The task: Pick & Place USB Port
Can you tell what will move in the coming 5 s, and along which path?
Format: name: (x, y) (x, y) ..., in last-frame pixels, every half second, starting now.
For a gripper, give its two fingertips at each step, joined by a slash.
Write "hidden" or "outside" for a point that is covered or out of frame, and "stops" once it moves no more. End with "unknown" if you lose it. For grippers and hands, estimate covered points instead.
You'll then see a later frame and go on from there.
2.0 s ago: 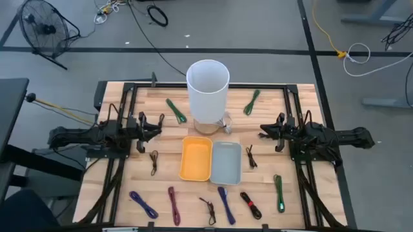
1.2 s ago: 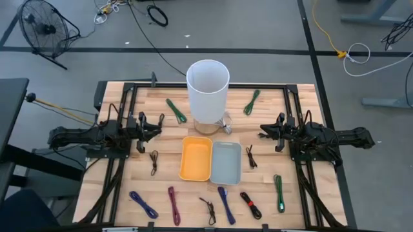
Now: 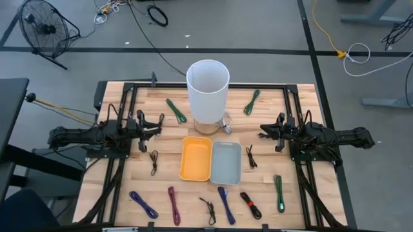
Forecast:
robot's left gripper: (162, 126)/(162, 129) (162, 126)/(162, 129) (157, 113)/(159, 116) (154, 96)/(156, 99) (165, 99)/(165, 103) (172, 104)/(171, 107) (177, 105)/(175, 111) (176, 109)/(173, 116) (178, 108)/(175, 115) stops
robot's right gripper: (260, 126)/(260, 126) (260, 126)/(260, 126) (268, 117)/(268, 117) (267, 119)/(267, 119) (265, 120)/(265, 120) stops

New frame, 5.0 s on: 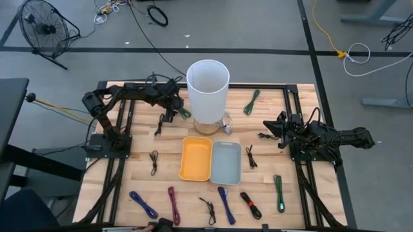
green coiled cable: (179, 108) (176, 107) (174, 106) (164, 101) (143, 109) (167, 133) (191, 155) (205, 162) (206, 162) (209, 159) (214, 156)
robot's left gripper: (178, 111)/(176, 117) (177, 115)/(177, 115) (173, 107)/(173, 107) (164, 103)/(164, 103) (145, 114)/(145, 114) (167, 138)/(167, 139) (193, 157)/(193, 157) (206, 164)/(206, 164) (206, 165)/(206, 165) (211, 162)/(211, 162) (212, 159)/(212, 160)
robot's right gripper: (263, 122)/(263, 122) (263, 122)/(263, 122) (263, 122)/(263, 122) (262, 123)/(262, 123) (262, 124)/(262, 124) (261, 130)/(261, 129) (257, 138)/(257, 138) (233, 152)/(233, 152) (217, 163)/(216, 154) (212, 164)/(211, 151) (211, 156)/(211, 155)

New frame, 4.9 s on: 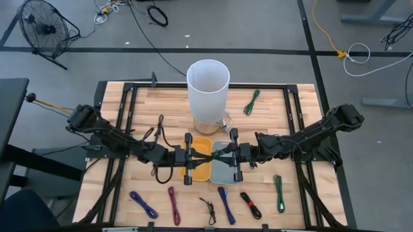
green coiled cable: (212, 157) (222, 149) (228, 152) (230, 158) (228, 161) (226, 162) stops
robot's left gripper: (212, 159)/(212, 160) (209, 153)/(210, 154) (204, 152)/(204, 153) (203, 155)/(203, 157) (203, 155)/(203, 157) (203, 156)/(203, 157) (203, 156)/(203, 157) (203, 157)/(203, 158) (203, 157)/(203, 158) (199, 146)/(200, 147) (198, 142)/(199, 143)
robot's right gripper: (211, 157)/(211, 154) (220, 142)/(220, 142) (225, 149)/(225, 149) (228, 154)/(228, 153) (226, 159)/(226, 159) (224, 160)/(227, 155) (224, 157)/(226, 152) (246, 126)/(250, 123) (251, 102)/(256, 102) stops

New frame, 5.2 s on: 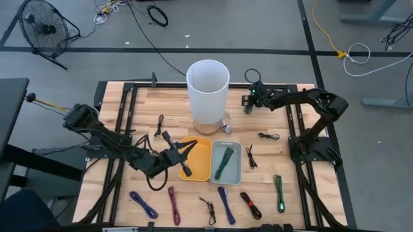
green coiled cable: (252, 102) (254, 103) (256, 106) (247, 133) (233, 155) (227, 156) (225, 161) (225, 165) stops
robot's right gripper: (249, 101)/(255, 101) (252, 102)/(253, 102) (255, 106)/(255, 105) (246, 136)/(246, 136) (232, 156)/(232, 156) (224, 158)/(225, 158) (224, 162)/(225, 161) (223, 162)/(226, 159) (235, 188)/(235, 186) (273, 206)/(273, 206) (278, 195)/(279, 194)

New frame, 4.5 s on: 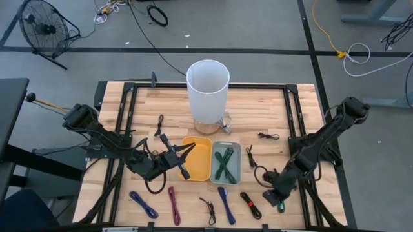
green coiled cable: (279, 193) (279, 193) (279, 193) (280, 193) (277, 190) (250, 169) (240, 168) (230, 167) (228, 166) (228, 164) (228, 163)
robot's right gripper: (273, 206)/(273, 206) (278, 195)/(279, 194) (278, 193)/(284, 189) (277, 193)/(284, 188) (281, 192)/(281, 191) (248, 171)/(249, 171) (230, 158)/(230, 158) (227, 161)/(227, 161) (227, 164)/(228, 163) (225, 159)/(231, 155) (241, 151)/(245, 148)

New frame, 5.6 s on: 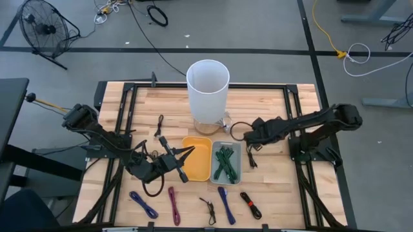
small black USB cable: hidden hidden hidden hidden (231, 150) (218, 174) (211, 178) (207, 177) (202, 171) (197, 163) (192, 155)
robot's left gripper: (194, 146)/(195, 148) (194, 146)/(195, 148) (194, 146)/(195, 148) (194, 146)/(195, 148) (199, 156)/(199, 157) (202, 171)/(202, 173) (203, 168)/(202, 181) (203, 171)/(202, 183) (203, 174)/(203, 175) (201, 162)/(201, 162) (194, 152)/(194, 153)
robot's right gripper: (263, 135)/(269, 129) (268, 138)/(276, 130) (268, 140)/(271, 138) (260, 142)/(260, 142) (228, 152)/(228, 152) (213, 179)/(213, 178) (209, 178)/(209, 178) (201, 177)/(201, 176) (201, 178)/(201, 176) (206, 174)/(206, 164) (211, 173)/(212, 165)

